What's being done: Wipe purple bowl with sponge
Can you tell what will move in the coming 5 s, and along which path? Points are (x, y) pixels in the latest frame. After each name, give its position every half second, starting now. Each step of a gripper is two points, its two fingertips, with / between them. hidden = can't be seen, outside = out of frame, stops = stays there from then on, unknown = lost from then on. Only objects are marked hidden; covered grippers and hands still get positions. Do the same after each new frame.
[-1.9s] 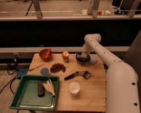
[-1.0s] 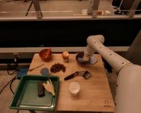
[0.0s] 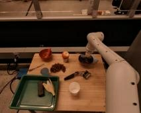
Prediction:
purple bowl: (86, 59) (84, 58) (84, 59) (86, 60) (87, 59) (86, 59) (83, 58) (83, 58) (86, 60) (88, 60) (86, 58)
blue sponge: (85, 57) (83, 59) (83, 60) (86, 59) (86, 58) (85, 57) (82, 59) (82, 60) (86, 59) (87, 57) (85, 57)
robot's right gripper: (86, 57)/(86, 56) (83, 59)/(83, 58) (83, 60)/(83, 60) (87, 59)/(87, 59) (87, 57)/(87, 56) (85, 57)/(85, 56) (82, 59)/(82, 58) (83, 60)/(83, 60) (87, 60)/(87, 59) (88, 57)/(88, 57) (86, 57)/(86, 56)

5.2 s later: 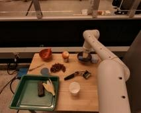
purple bowl: (85, 57) (83, 58) (87, 60) (89, 60) (87, 59) (84, 58) (84, 58) (86, 59) (87, 59) (85, 57) (82, 58)
blue sponge: (83, 58) (82, 60) (87, 60) (88, 58) (86, 57) (83, 59) (83, 60) (86, 60) (86, 58) (83, 58) (80, 59)
robot's right gripper: (84, 58)/(84, 57) (83, 60)/(83, 59) (87, 60)/(87, 60) (89, 58)/(89, 57) (87, 57)/(87, 56) (84, 59)/(84, 58) (84, 60)/(84, 60) (87, 60)/(87, 59) (87, 57)/(87, 57) (85, 58)/(85, 57) (81, 59)/(81, 59)

